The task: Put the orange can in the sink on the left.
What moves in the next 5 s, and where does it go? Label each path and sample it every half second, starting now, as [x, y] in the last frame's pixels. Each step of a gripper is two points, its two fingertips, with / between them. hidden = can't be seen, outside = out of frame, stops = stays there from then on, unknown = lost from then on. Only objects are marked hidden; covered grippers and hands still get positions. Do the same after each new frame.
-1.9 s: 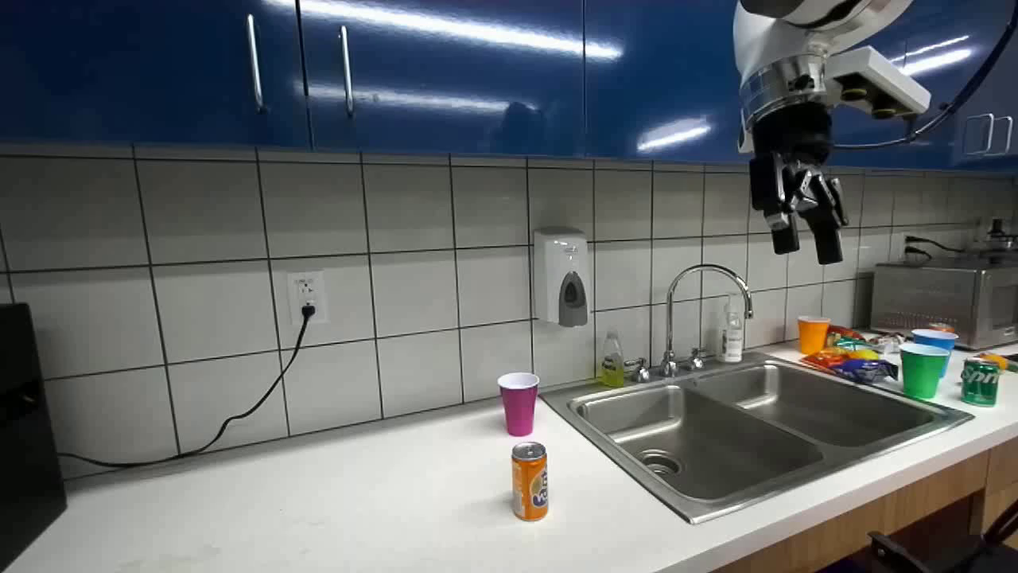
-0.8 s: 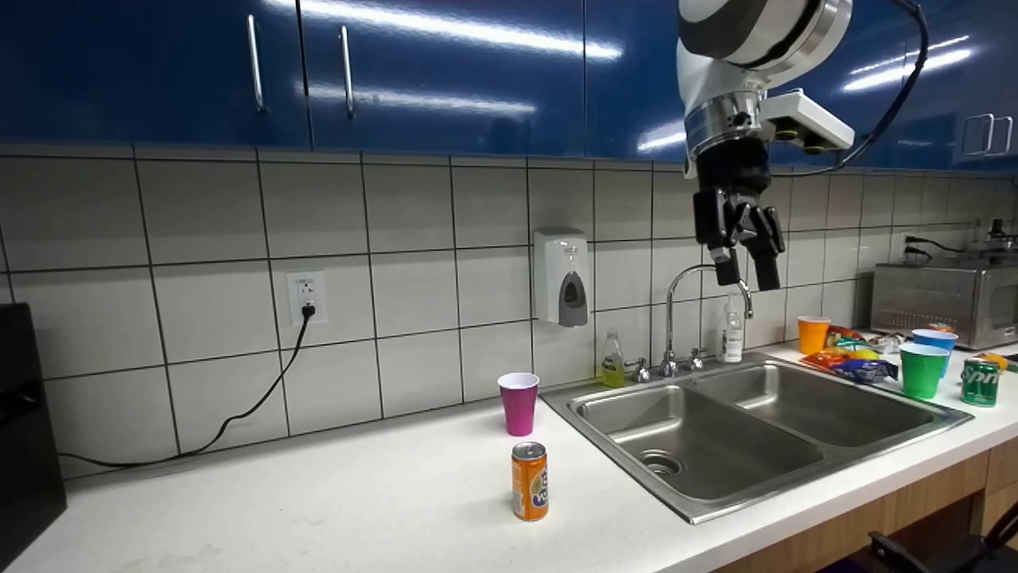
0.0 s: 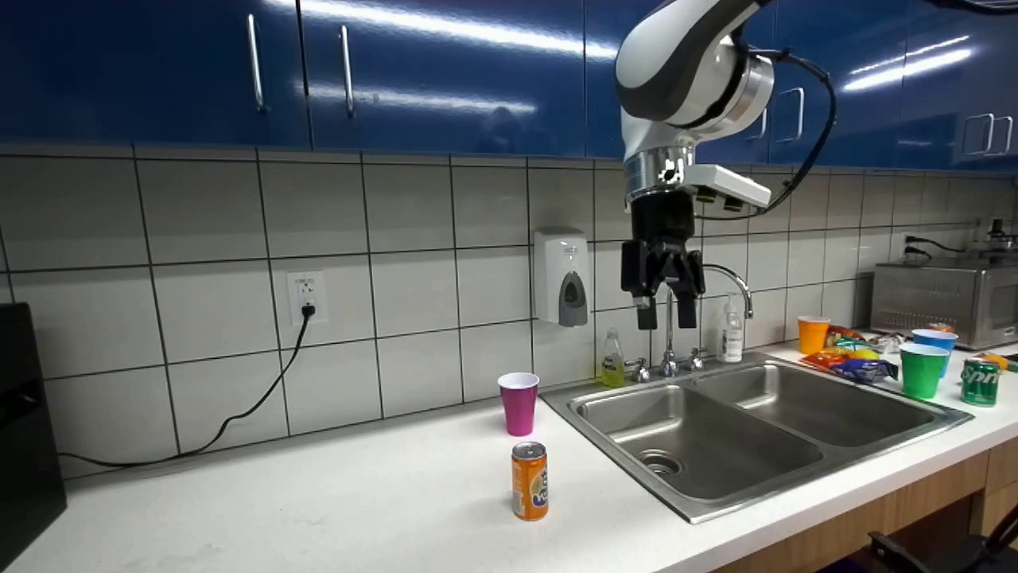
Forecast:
gripper: [685, 327]/[651, 329] [657, 350]/[623, 356] [632, 378]/[600, 389] [608, 401]/[575, 415] [586, 419]/[553, 434] [567, 432]/[534, 447] [553, 441]/[519, 457] [551, 449]/[518, 467] stops

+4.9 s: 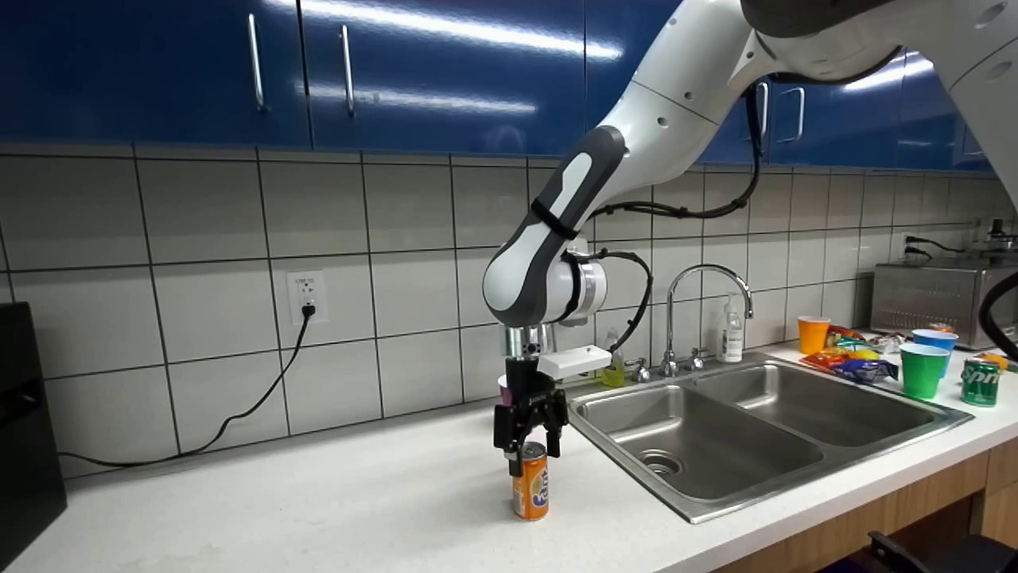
orange soda can: [530, 481] [530, 481] [529, 481] [528, 482] [528, 481] [525, 464] [528, 447] [548, 438] [577, 429] [613, 420] [645, 413]
gripper: [552, 455]/[520, 474] [547, 460]/[515, 479] [544, 459]/[511, 478] [541, 463]/[518, 475] [541, 462]/[519, 475] [536, 447]/[514, 458] [537, 430]/[514, 441] [559, 421]/[536, 432] [589, 414]/[564, 424] [625, 406]/[600, 414] [661, 394]/[634, 400]

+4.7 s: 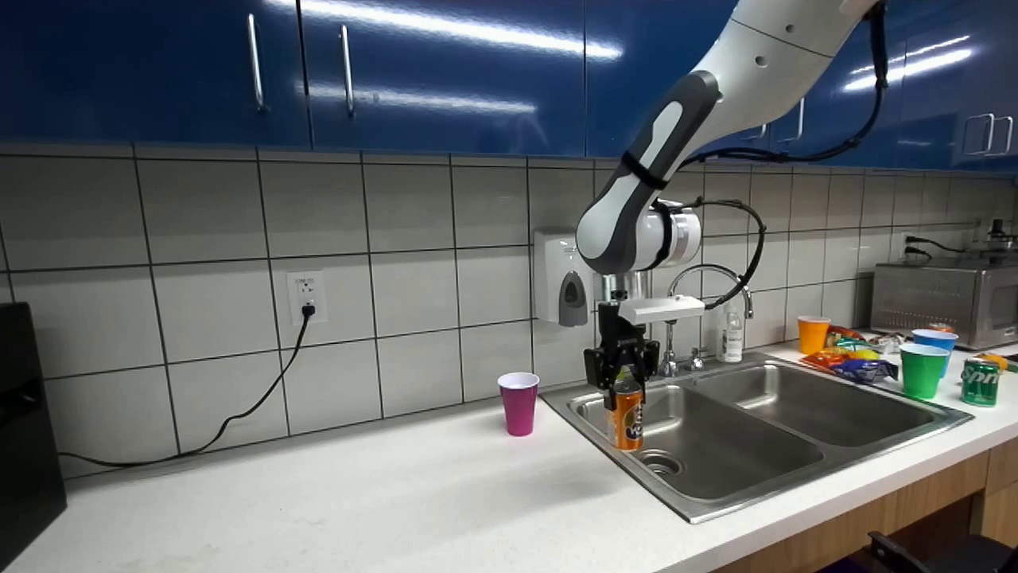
orange soda can: [625, 417] [654, 410] [683, 404] [695, 405] [705, 407] [702, 422] [697, 435] [691, 446] [688, 458] [686, 469] [686, 474]
gripper: [638, 402]/[612, 409] [672, 392]/[645, 398] [700, 391]/[671, 395] [716, 389]/[687, 391] [720, 394]/[690, 396] [719, 412]/[690, 414] [712, 421]/[683, 424] [704, 437]/[676, 440] [703, 452]/[675, 455] [702, 461]/[673, 464] [701, 467]/[673, 469]

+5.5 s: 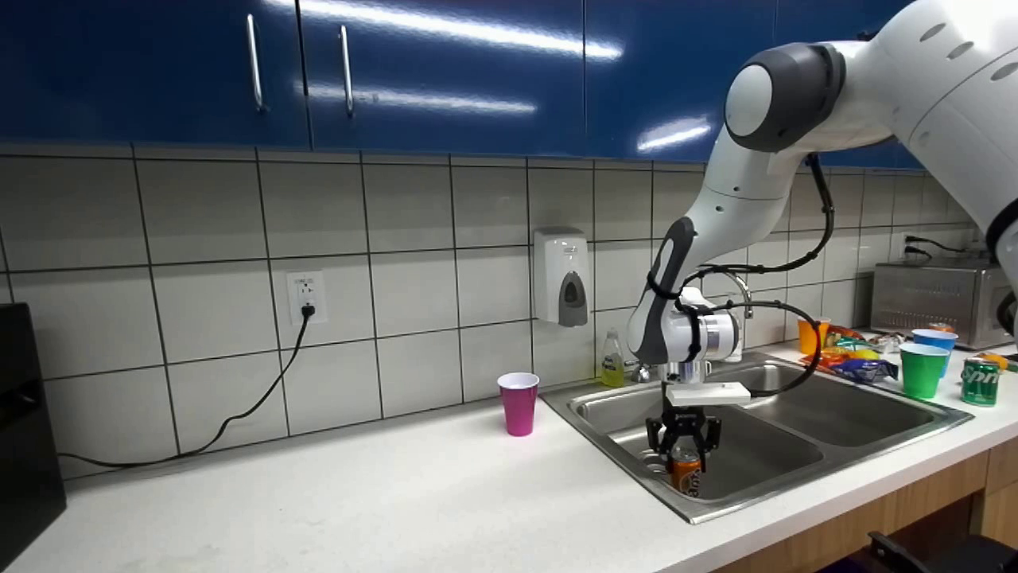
gripper: [700, 470]/[672, 472] [700, 469]/[672, 472] [701, 471]/[673, 474] [711, 481]/[683, 483] [713, 483]/[685, 485] [721, 484]/[682, 486] [723, 483]/[681, 486] [722, 471]/[679, 475] [724, 458]/[682, 463] [726, 442]/[684, 449] [731, 438]/[690, 447]

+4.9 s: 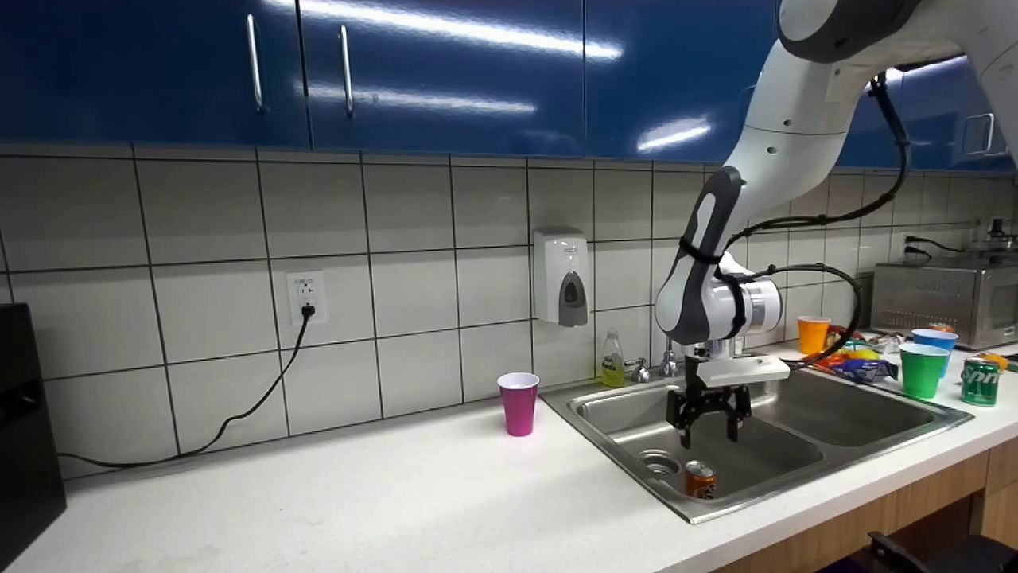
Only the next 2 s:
gripper: [730, 438]/[689, 446] [727, 437]/[688, 451] [713, 436]/[679, 454] [702, 437]/[673, 458] [703, 440]/[676, 463]

